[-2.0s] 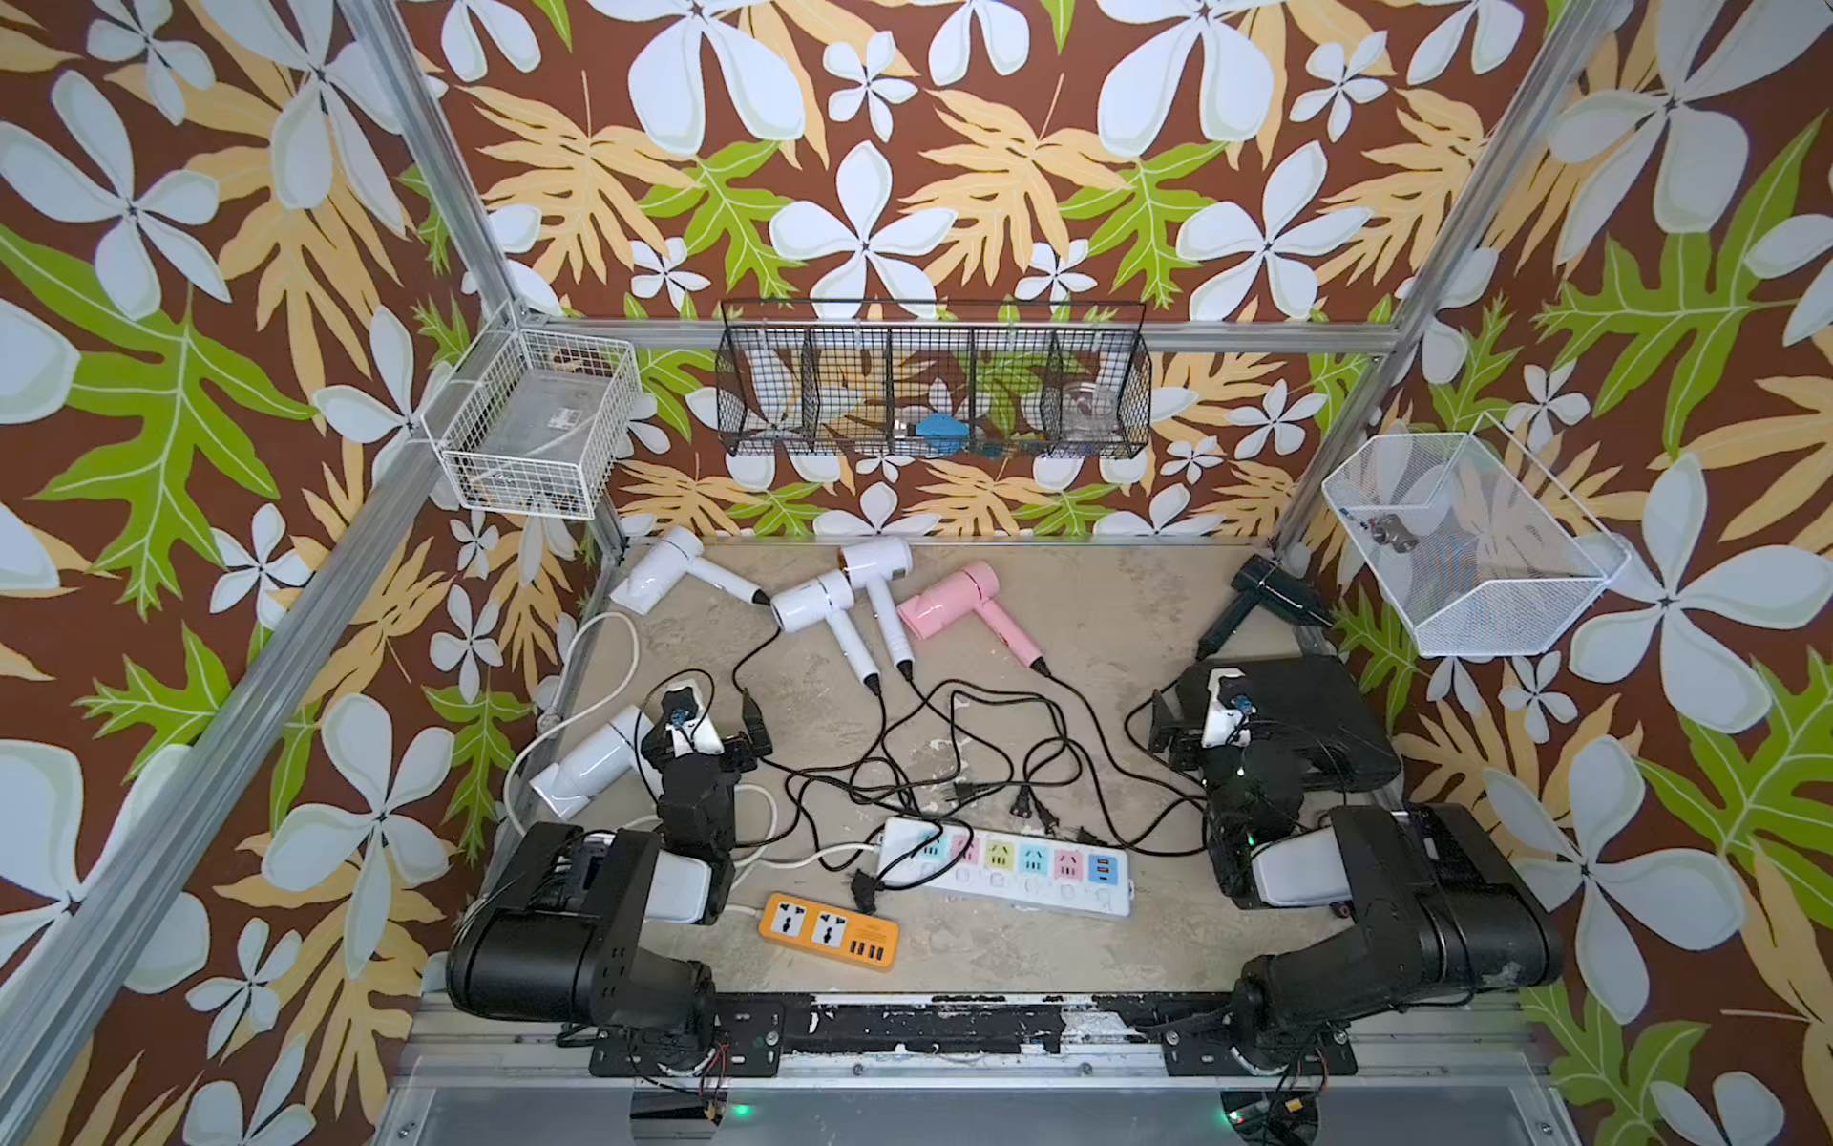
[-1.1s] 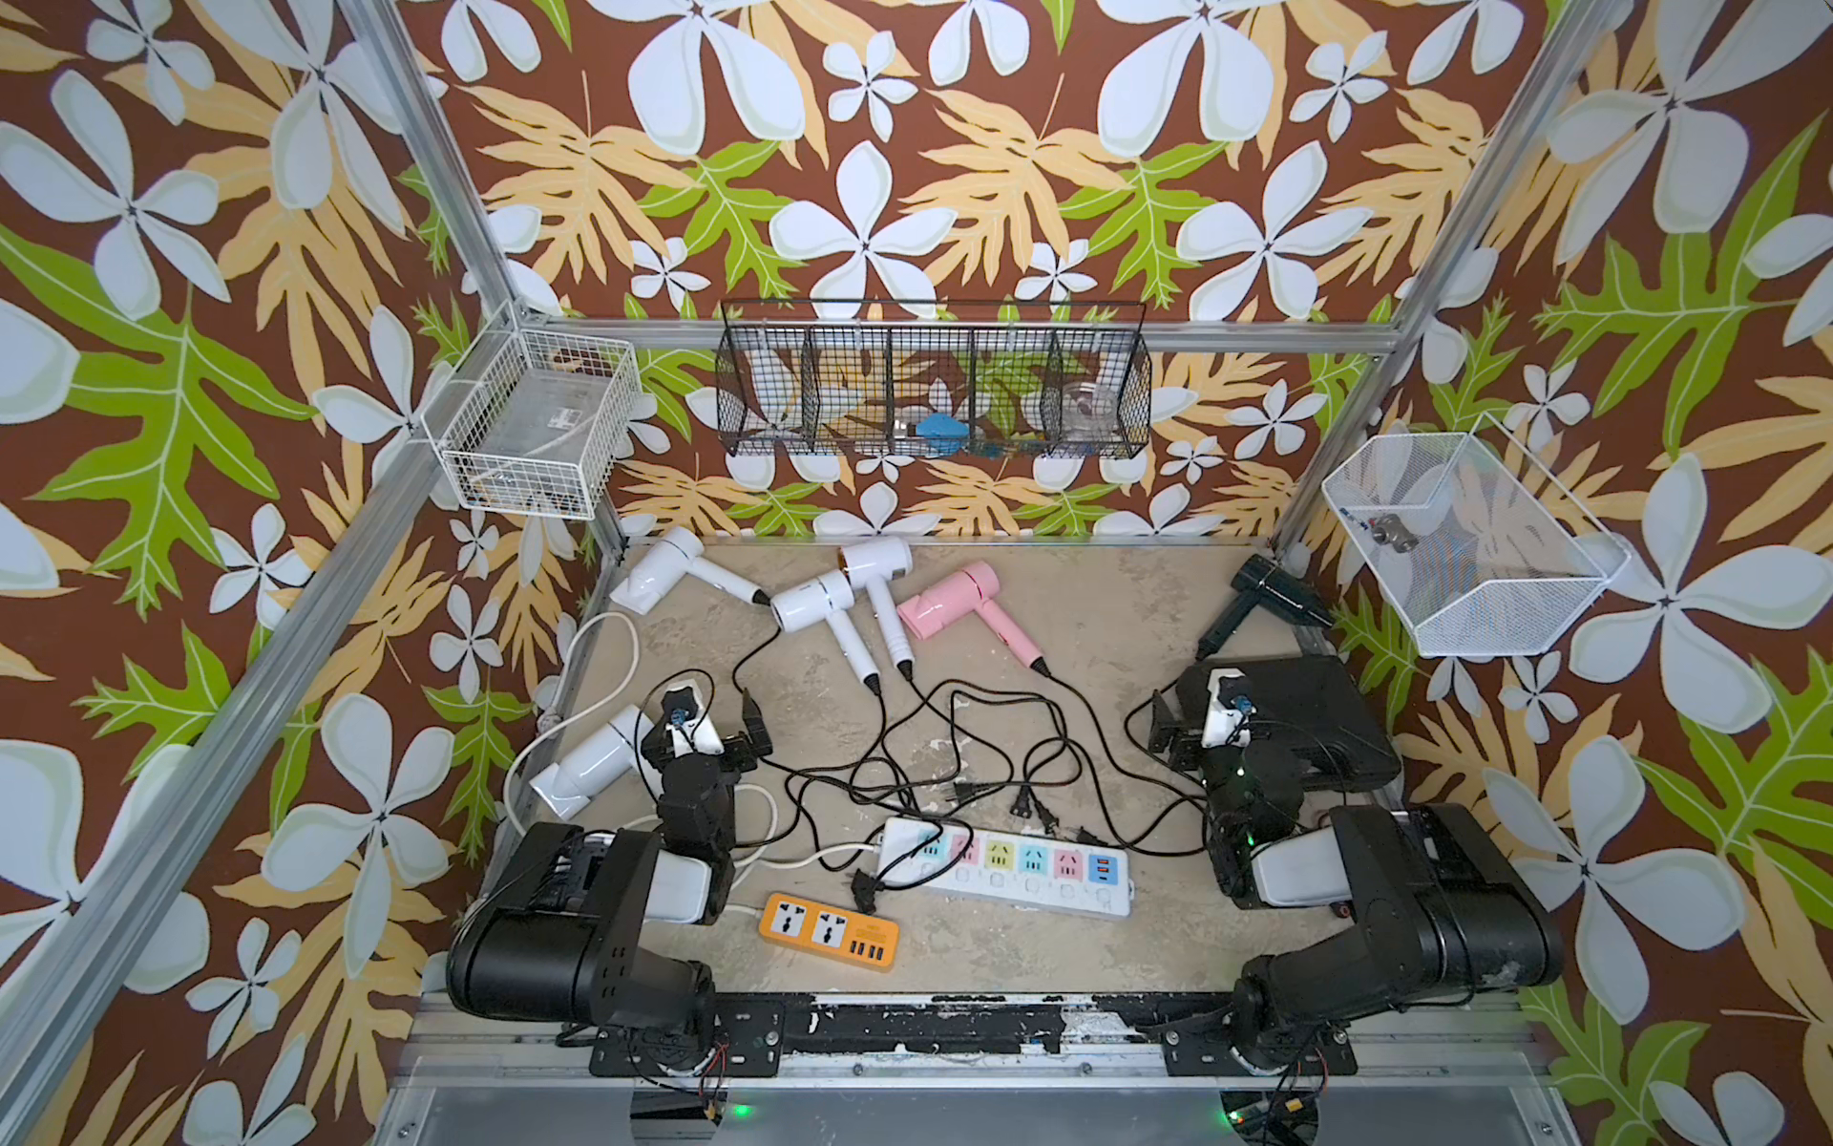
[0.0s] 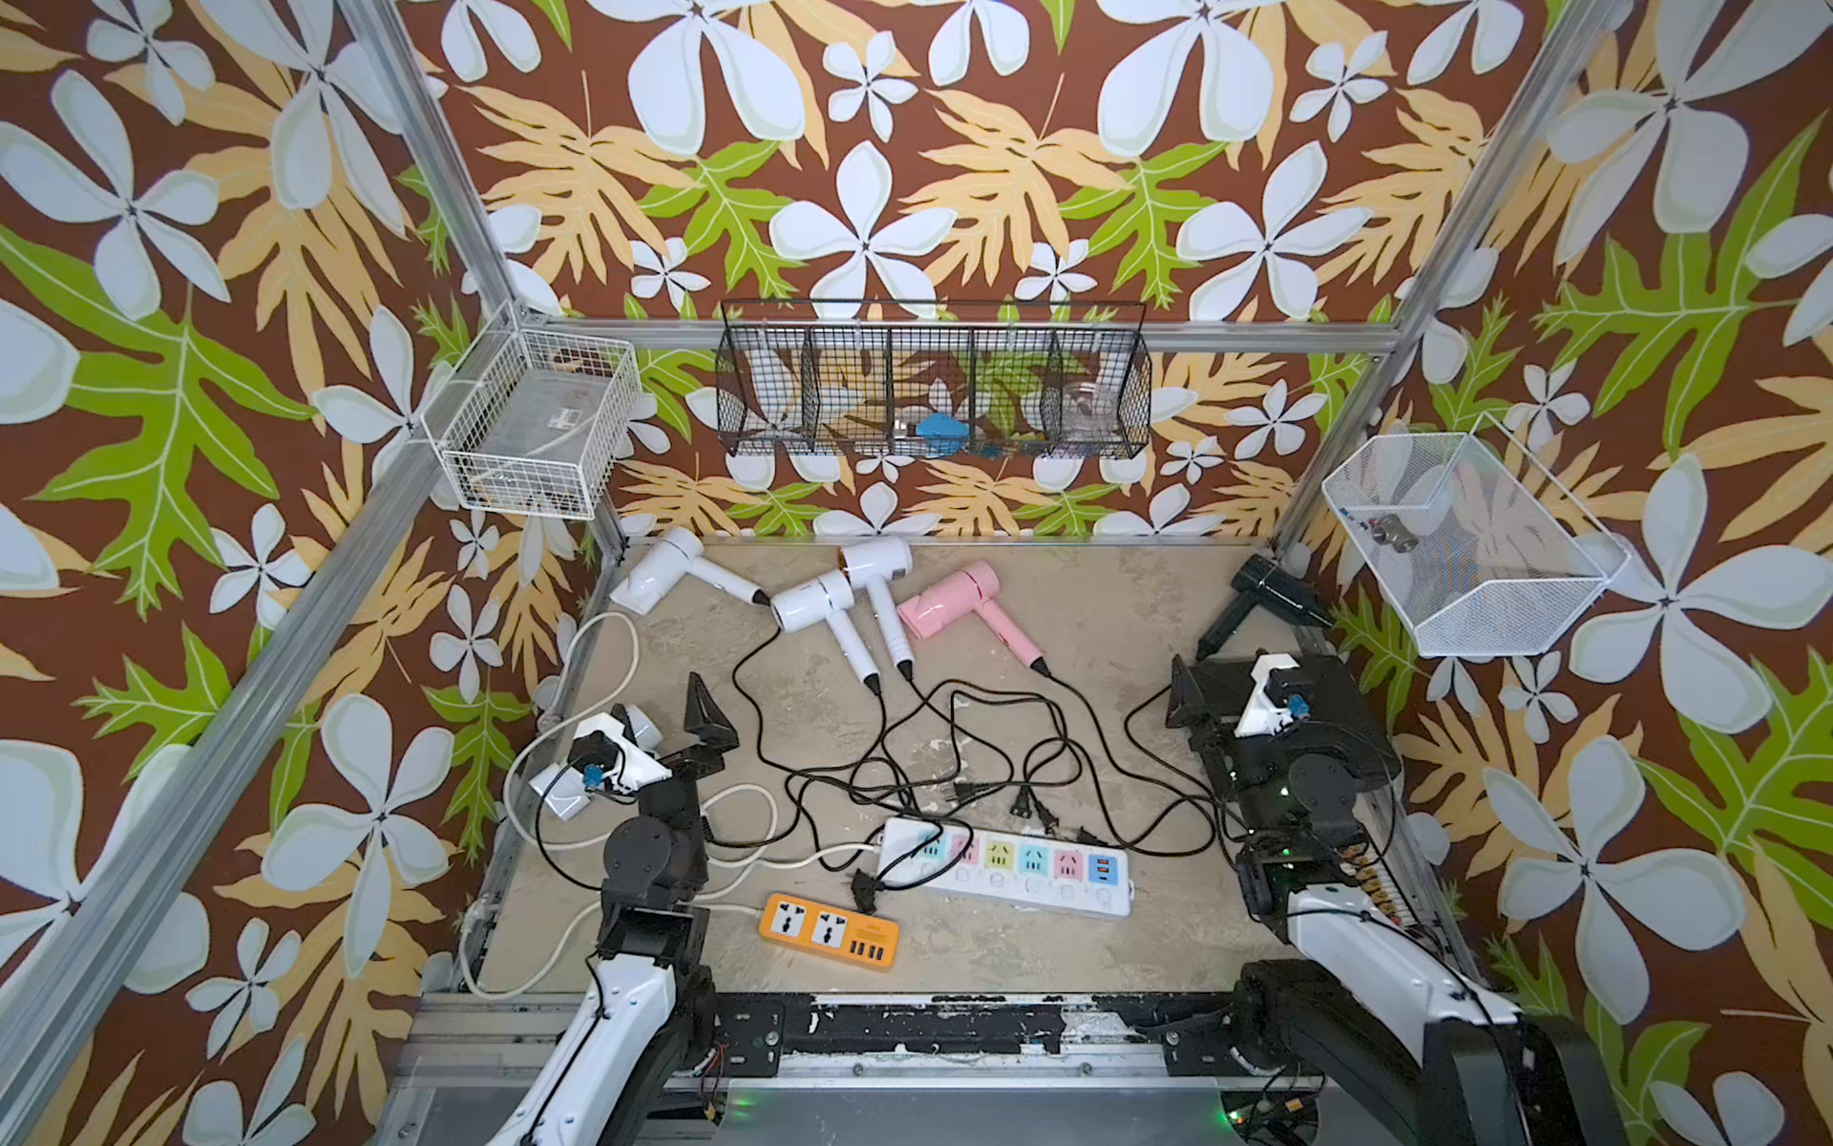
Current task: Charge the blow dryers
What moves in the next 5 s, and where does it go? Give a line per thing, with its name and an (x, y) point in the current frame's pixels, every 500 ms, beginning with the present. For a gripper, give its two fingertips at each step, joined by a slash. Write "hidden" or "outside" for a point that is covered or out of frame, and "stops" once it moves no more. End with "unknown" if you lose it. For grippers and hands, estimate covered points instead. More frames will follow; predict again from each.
robot's left gripper: (622, 705)/(694, 675) (735, 702)/(778, 692) (759, 699)/(808, 703) (763, 739)/(806, 718) (781, 737)/(825, 718) (825, 726)/(877, 721) stops
robot's right gripper: (1177, 658)/(1256, 653) (1197, 666)/(1262, 655) (1117, 721)/(1156, 728) (1059, 732)/(1104, 719) (1079, 716)/(1140, 714) (1070, 760)/(1128, 754) (1054, 773)/(1075, 769) (1031, 782)/(1049, 778) (1013, 794)/(1030, 790) (996, 768)/(1006, 766) (970, 713)/(991, 708)

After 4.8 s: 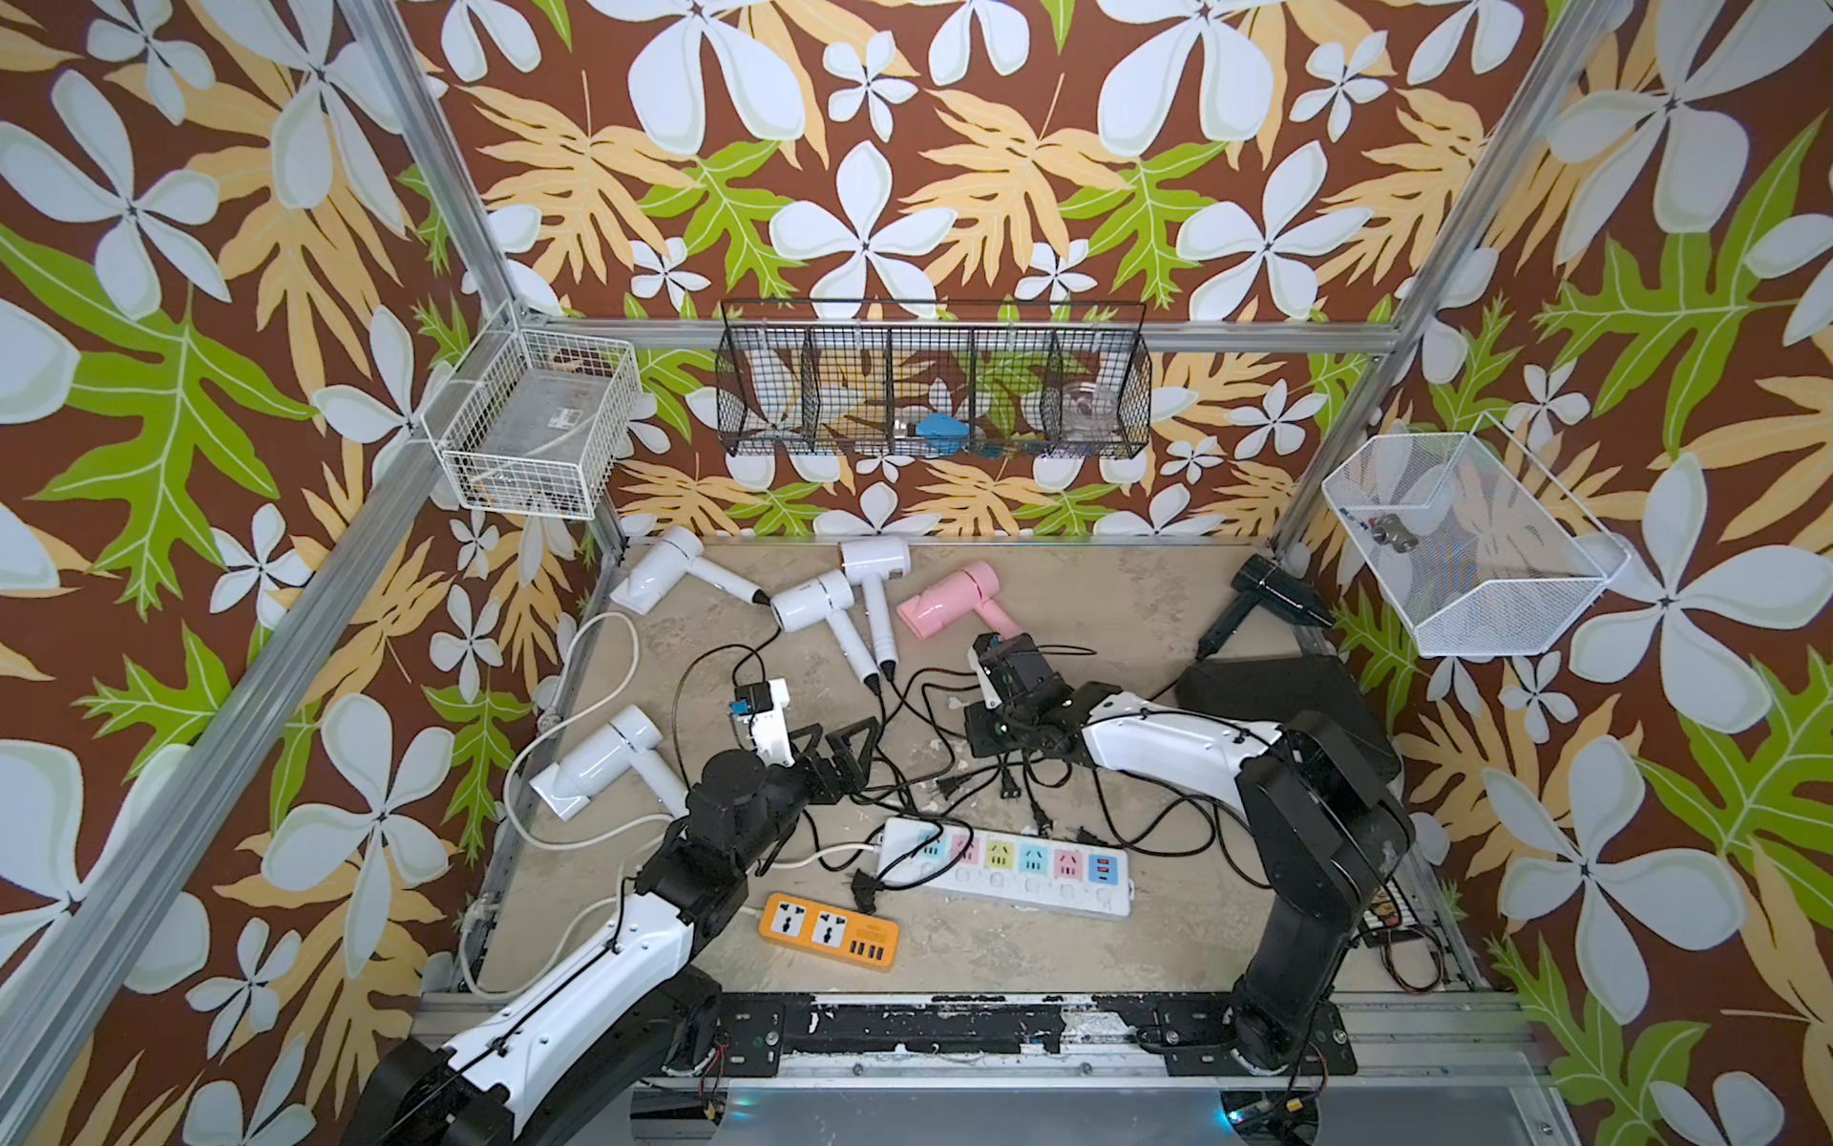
black plug: (1022, 799) (1022, 799) (1022, 799) (1023, 799) (1046, 789) (1085, 765) (1065, 751) (1047, 741) (1022, 745) (991, 769) (991, 781)
black plug: (1045, 819) (1045, 819) (1045, 819) (1046, 820) (1062, 827) (1088, 837) stops
robot's left gripper: (822, 727)/(876, 722) (849, 729)/(905, 734) (858, 732)/(916, 739) (859, 731)/(918, 739) (860, 732)/(919, 740) (870, 736)/(928, 747) (909, 748)/(968, 774) (948, 761)/(991, 799) (980, 787)/(1001, 829) (995, 803)/(1005, 831) (1000, 810)/(1004, 823)
robot's right gripper: (967, 727)/(978, 725) (1024, 760)/(1048, 754) (1035, 808)/(1056, 801) (1031, 812)/(1048, 806) (1036, 786)/(1042, 784) (1076, 743)/(1083, 742) (1046, 734)/(1051, 734) (1031, 708)/(1034, 707) (1014, 728)/(1015, 726) (977, 755)/(978, 753) (981, 773)/(981, 770)

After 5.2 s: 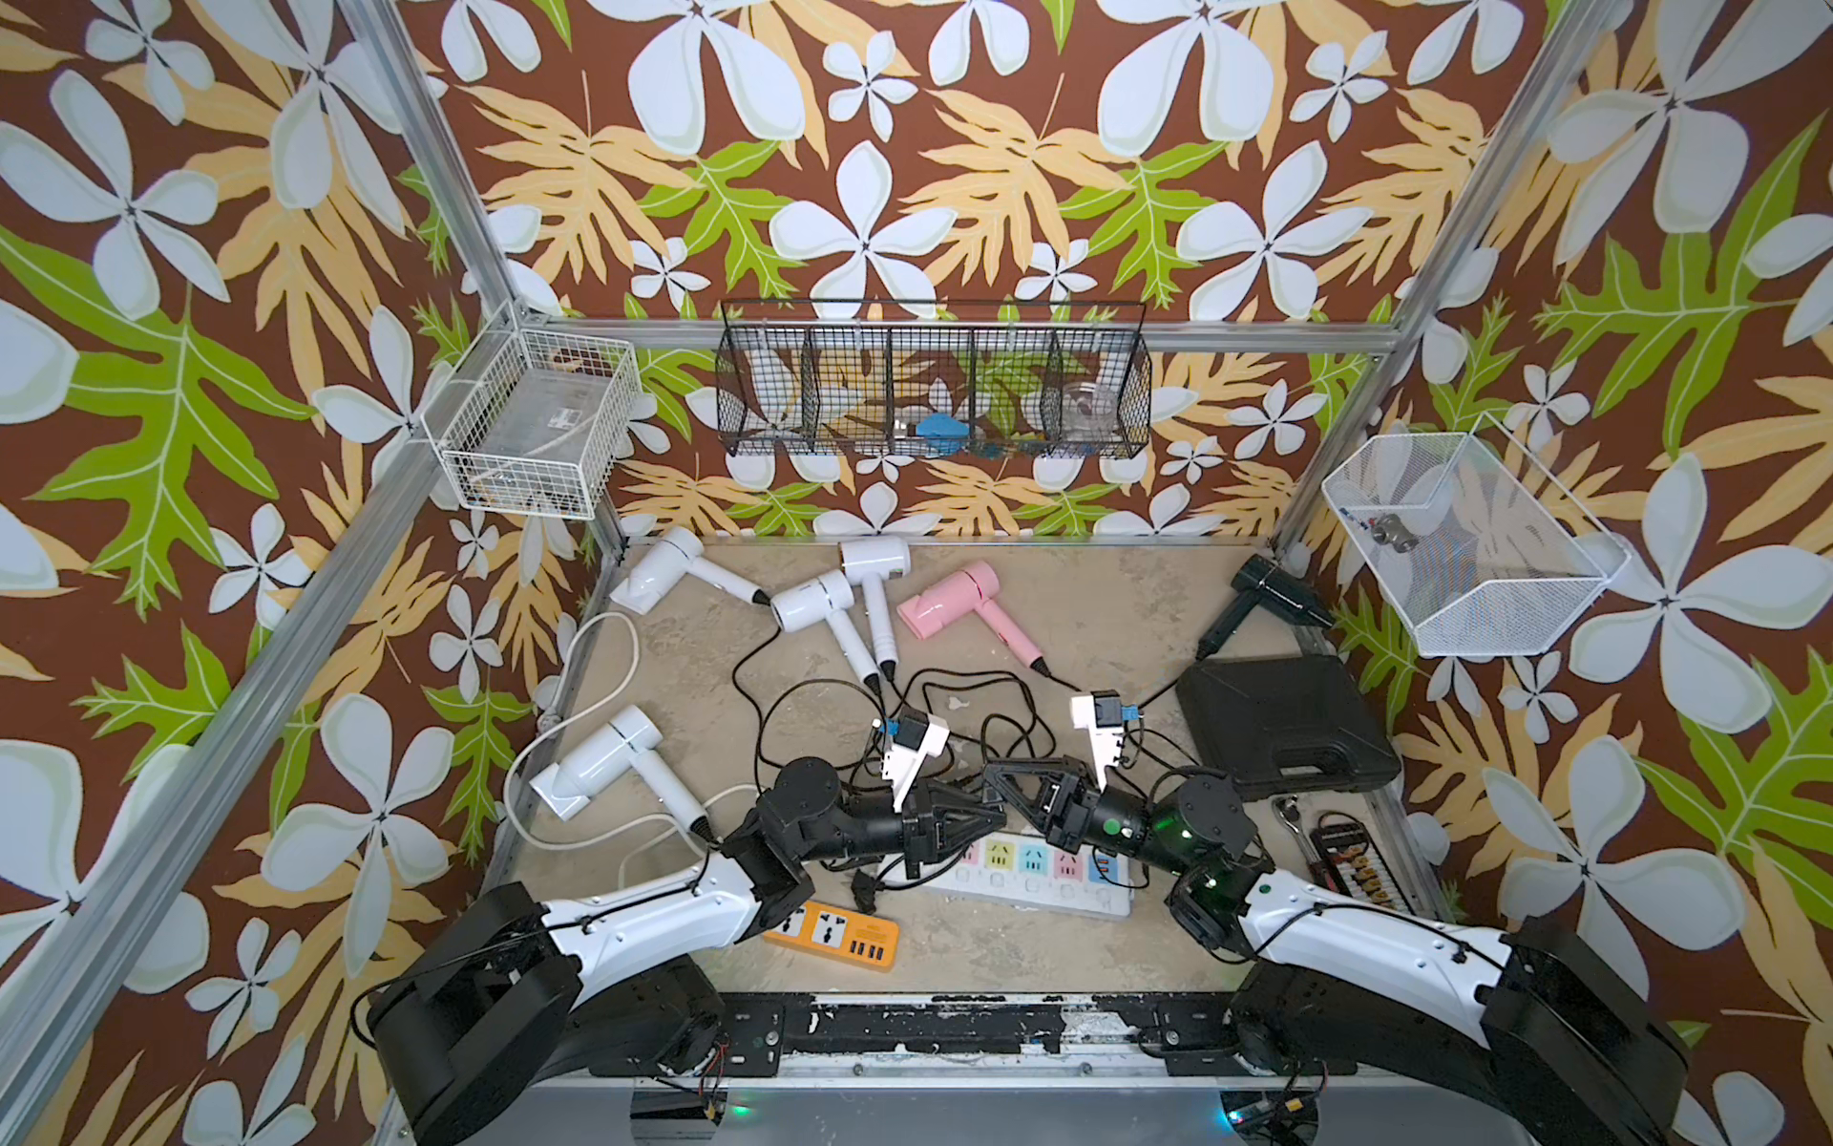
black plug: (994, 785) (994, 775) (1042, 779) (1030, 782) (1031, 792) (1037, 794) (1106, 782) (1189, 770) (1151, 818) (1106, 843) (1067, 859)
robot's left gripper: (1003, 813)/(1004, 817) (1000, 798)/(1003, 805) (968, 768)/(976, 774) (989, 782)/(998, 790) (1007, 801)/(1015, 810) (1010, 808)/(1019, 817) (989, 785)/(1035, 833) (962, 767)/(1020, 811) (920, 746)/(986, 778) (918, 745)/(984, 775) (883, 733)/(954, 751)
robot's right gripper: (985, 771)/(985, 769) (989, 768)/(994, 756) (1007, 751)/(1037, 741) (1004, 773)/(1029, 763) (1002, 784)/(1021, 776) (1005, 791)/(1012, 788) (1079, 780)/(1088, 779) (1220, 705)/(1230, 707) (1137, 803)/(1146, 805) (1093, 841)/(1102, 841) (1049, 847)/(1058, 847)

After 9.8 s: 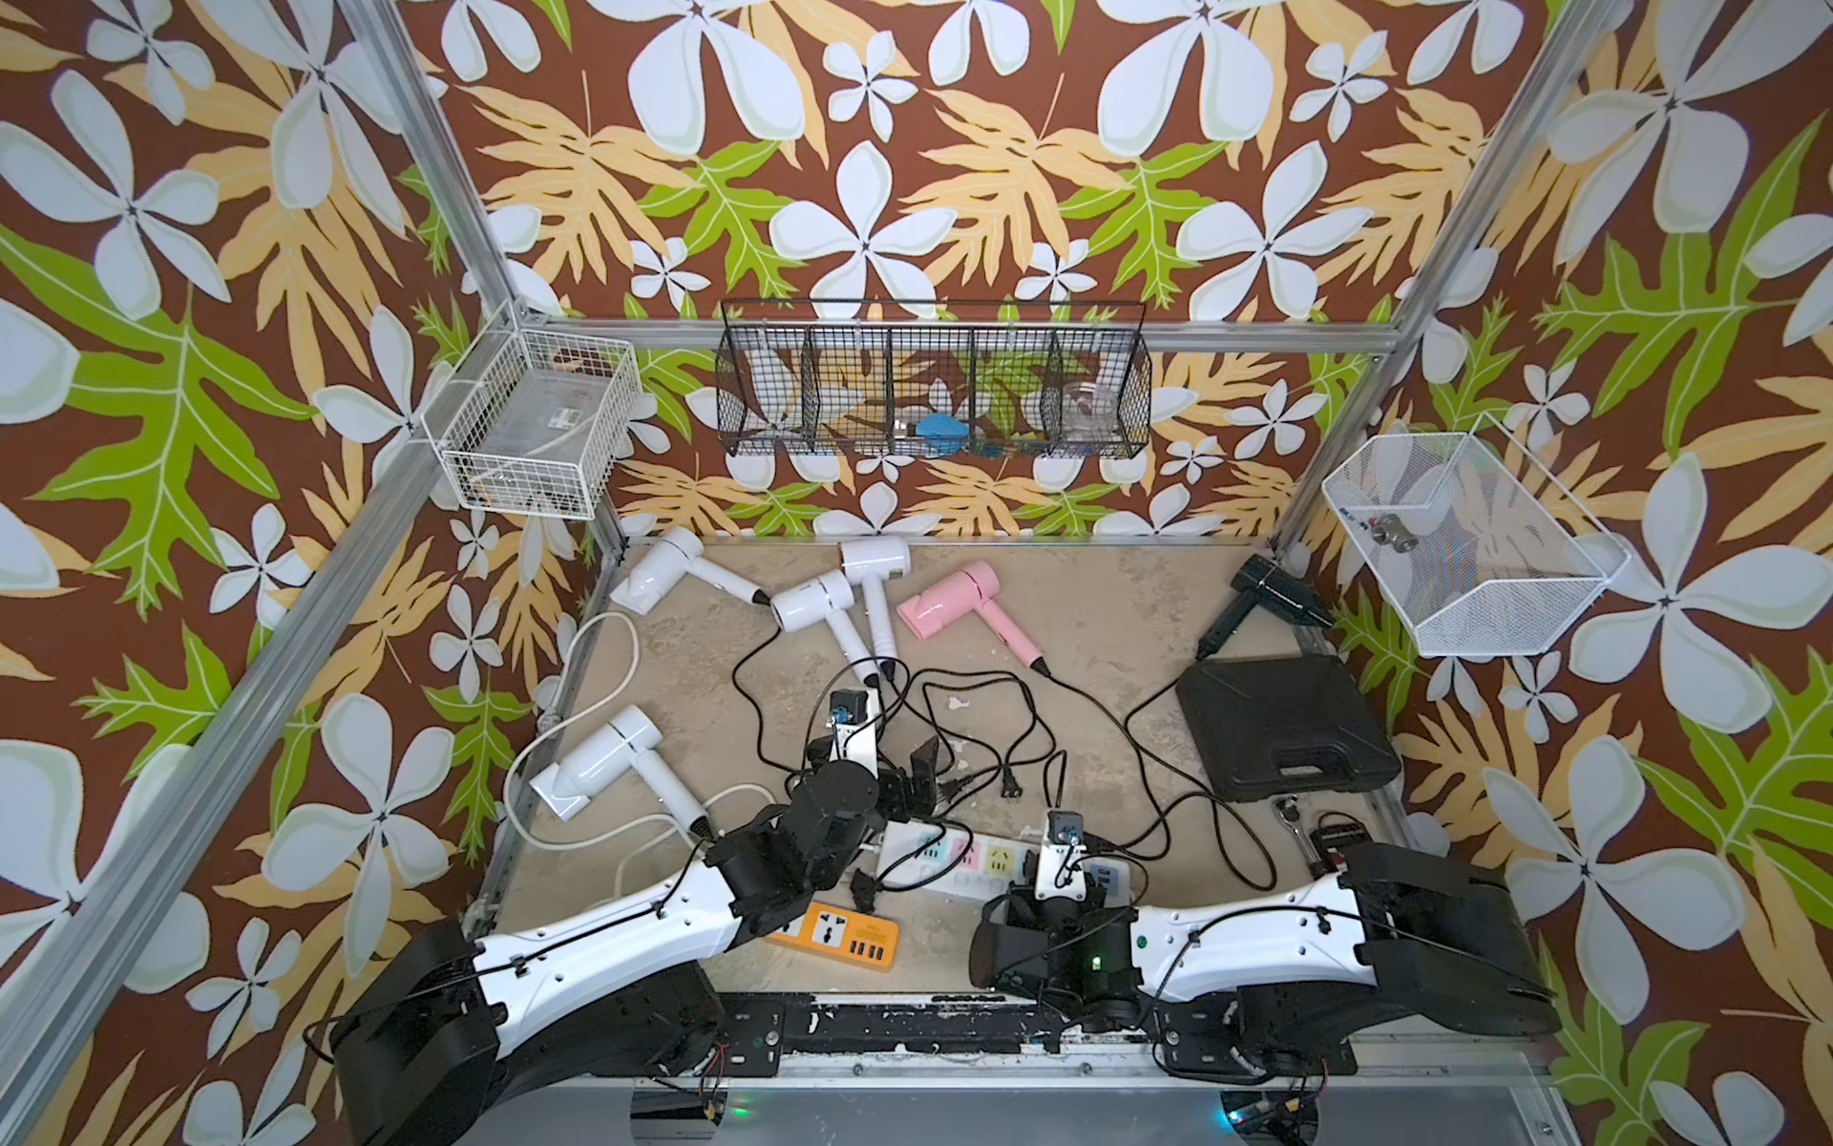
black plug: (1022, 874) (1024, 868) (1018, 857) (1002, 846) stops
robot's left gripper: (863, 730)/(935, 741) (862, 731)/(935, 741) (862, 731)/(934, 741) (860, 731)/(933, 741) (867, 735)/(938, 748) (913, 746)/(976, 778) (949, 759)/(1010, 803) (936, 762)/(1001, 802) (928, 753)/(994, 792) stops
robot's right gripper: (1030, 858)/(1039, 858) (1032, 862)/(1041, 862) (1032, 838)/(1041, 839) (996, 829)/(1005, 829) (974, 840)/(1020, 832) (1022, 801)/(1095, 790) (1094, 778)/(1163, 786) (1121, 818)/(1156, 829) (1101, 834)/(1125, 838) (1108, 831)/(1130, 834) (1124, 800)/(1154, 806)

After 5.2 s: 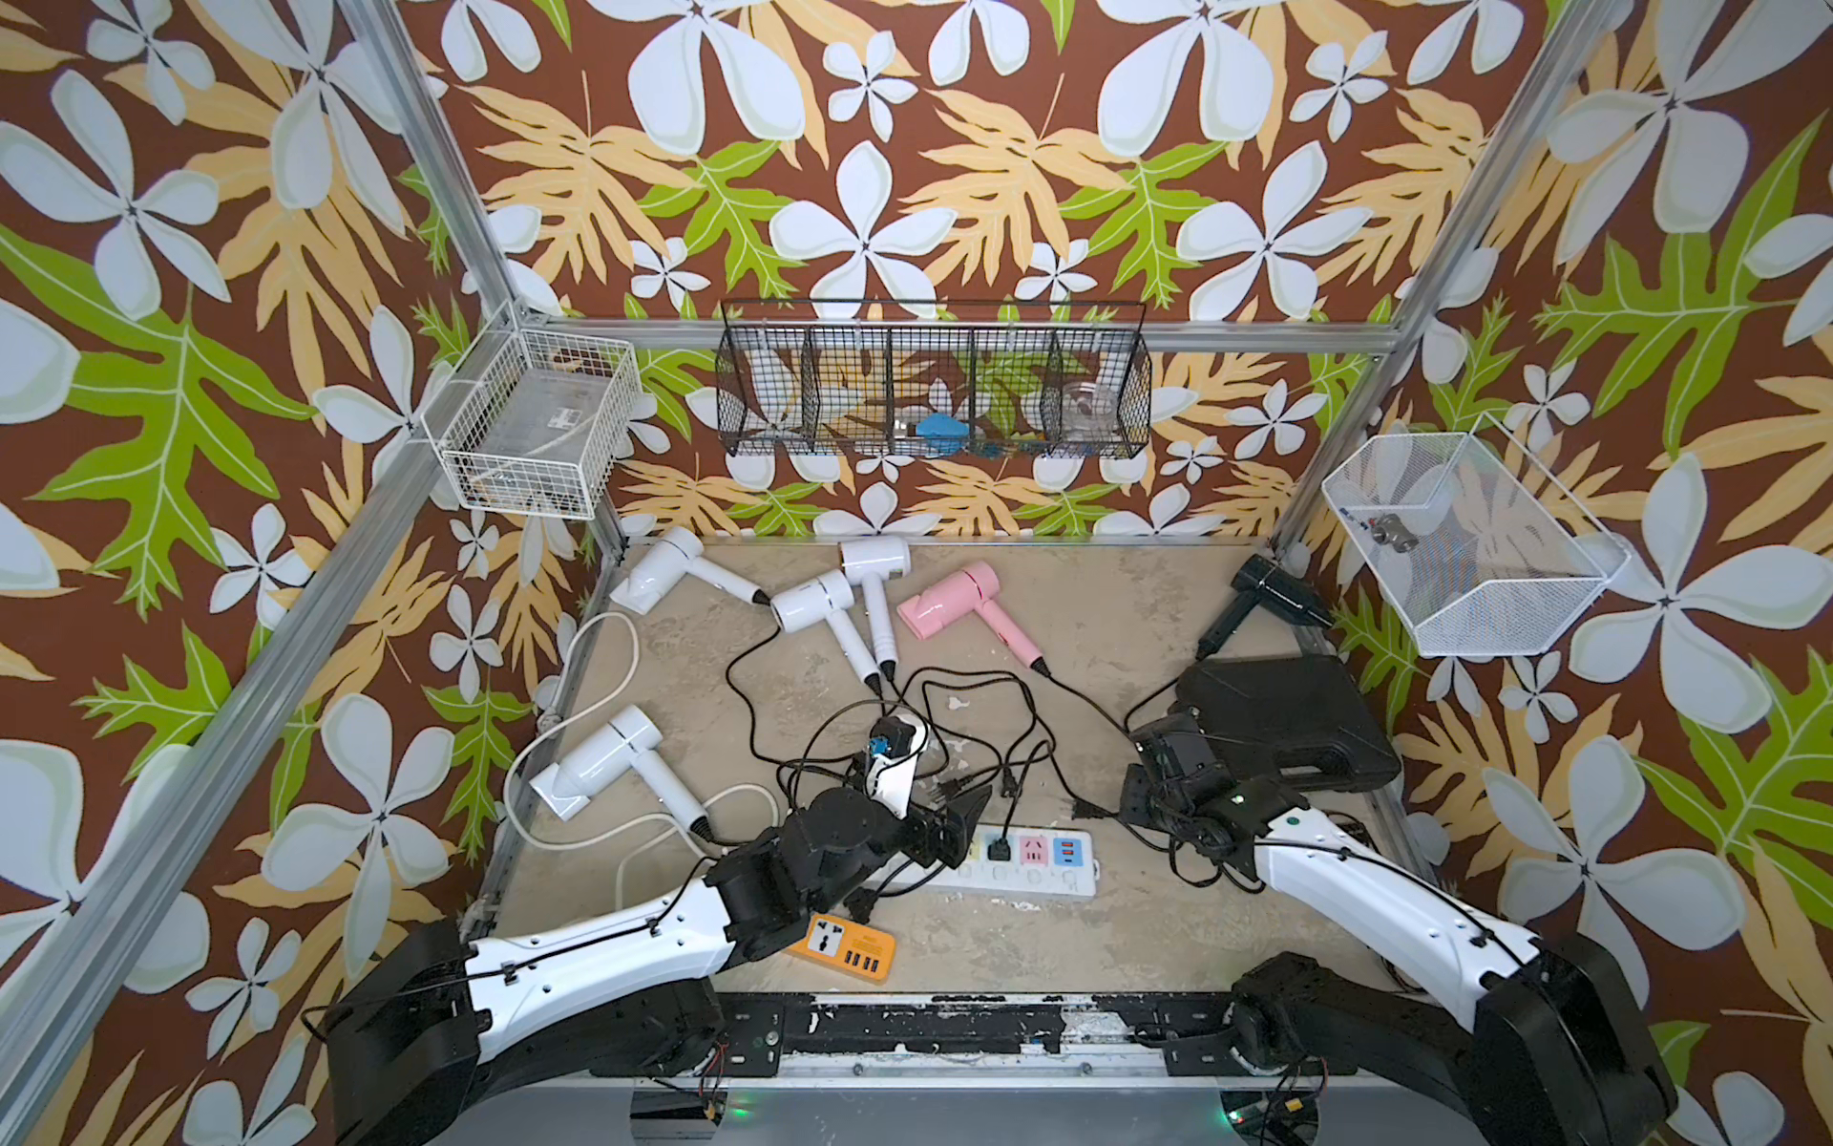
black plug: (1086, 808) (1086, 808) (1091, 814) (1098, 820) (1083, 809) (1059, 790) (1036, 772) (1018, 778) (1011, 783) stops
robot's left gripper: (923, 751)/(989, 790) (921, 749)/(988, 788) (919, 747)/(986, 786) (917, 748)/(984, 787) (915, 751)/(980, 792) (947, 764)/(1001, 815) (983, 779)/(1028, 827) (999, 795)/(1019, 817) (1005, 806)/(1009, 810) (994, 801)/(999, 806) (991, 797)/(996, 801)
robot's right gripper: (1125, 789)/(1162, 798) (1120, 797)/(1145, 809) (1116, 803)/(1141, 817) (1131, 808)/(1133, 810) (1138, 752)/(1140, 754) (1125, 721)/(1128, 722) (1052, 720)/(1056, 720) (1035, 725)/(1038, 726) (1021, 732)/(1025, 732) (1005, 751)/(1043, 745) (982, 785)/(1006, 779)

